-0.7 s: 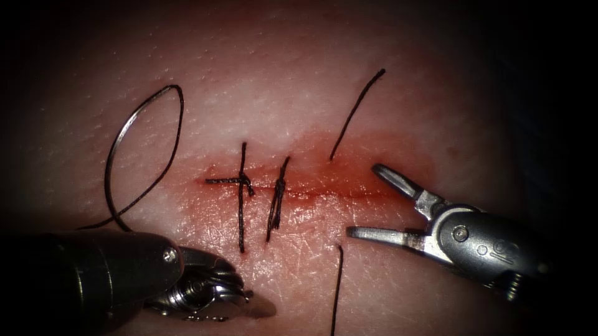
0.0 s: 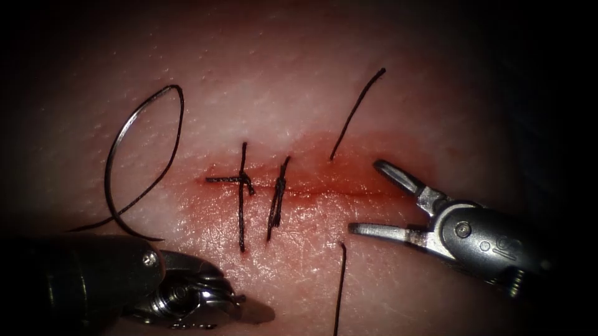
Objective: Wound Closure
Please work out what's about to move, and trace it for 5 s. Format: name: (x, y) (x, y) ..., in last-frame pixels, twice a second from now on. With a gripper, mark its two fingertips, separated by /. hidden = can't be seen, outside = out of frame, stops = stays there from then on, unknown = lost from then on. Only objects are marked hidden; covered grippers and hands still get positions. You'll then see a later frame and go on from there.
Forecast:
black suture thread: (344, 252) (344, 252) (344, 252) (344, 252) (344, 252) (344, 253) (343, 253) (346, 248) (363, 232) stops
left gripper: (273, 315)/(262, 322) (299, 292)/(266, 328) (326, 278)/(276, 333) (355, 299)/(308, 335) (379, 309)/(346, 335) (374, 324)/(355, 335) (373, 332)/(365, 334) (386, 306)/(379, 316) (410, 267)/(401, 280) (407, 256)/(397, 269) (407, 260)/(397, 273)
right gripper: (376, 163)/(349, 228) (388, 161)/(362, 225) (399, 159)/(373, 223) (402, 159)/(377, 223) (404, 162)/(379, 225) (406, 162)/(381, 225) (408, 162)/(384, 225) (402, 166)/(385, 232) (385, 183)/(376, 246) (364, 183)/(360, 243) (350, 189)/(351, 247)

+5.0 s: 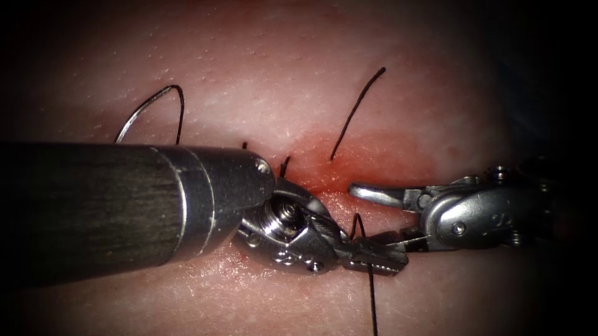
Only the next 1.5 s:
left gripper: (407, 260)/(397, 273) (415, 252)/(387, 286) (422, 243)/(376, 299) (419, 244)/(363, 311)
right gripper: (350, 189)/(351, 247) (347, 199)/(348, 236) (344, 209)/(345, 225) (344, 207)/(345, 218)

